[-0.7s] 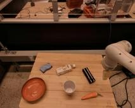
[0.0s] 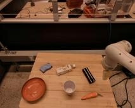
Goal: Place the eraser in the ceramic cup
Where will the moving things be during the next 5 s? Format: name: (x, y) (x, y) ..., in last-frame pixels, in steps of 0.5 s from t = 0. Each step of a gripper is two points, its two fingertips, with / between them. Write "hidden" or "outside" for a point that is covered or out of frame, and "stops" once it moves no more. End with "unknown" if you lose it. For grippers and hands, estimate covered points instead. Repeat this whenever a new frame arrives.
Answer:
robot's right gripper: (104, 78)/(101, 63) (104, 78)/(101, 63) (103, 77)/(99, 62) (96, 74)/(93, 60) (94, 73)/(91, 59) (92, 73)/(88, 59) (91, 73)/(87, 60) (91, 73)/(86, 60) (91, 73)/(86, 61) (91, 73)/(85, 62) (92, 74)/(85, 63)

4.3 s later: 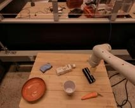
robot's right gripper: (91, 73)/(85, 61) (92, 74)/(85, 62) (93, 74)/(85, 64) (94, 74)/(84, 65) (94, 74)/(84, 65) (95, 74)/(84, 66) (96, 74)/(84, 67) (96, 75)/(85, 68) (97, 75)/(85, 68) (97, 75)/(84, 69) (97, 75)/(84, 69)

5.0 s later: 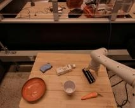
robot's right gripper: (97, 75)/(84, 69) (96, 74)/(86, 71) (95, 74)/(86, 71) (93, 73)/(87, 71) (95, 72)/(86, 70) (94, 73)/(87, 71) (94, 72)/(86, 71) (94, 73)/(86, 71) (93, 72)/(87, 71) (92, 72)/(87, 71) (91, 72)/(88, 71)

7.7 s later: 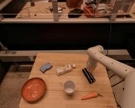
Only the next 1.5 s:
robot's right gripper: (92, 71)/(86, 71) (92, 71)/(86, 71) (93, 71)/(84, 71) (95, 70)/(82, 71)

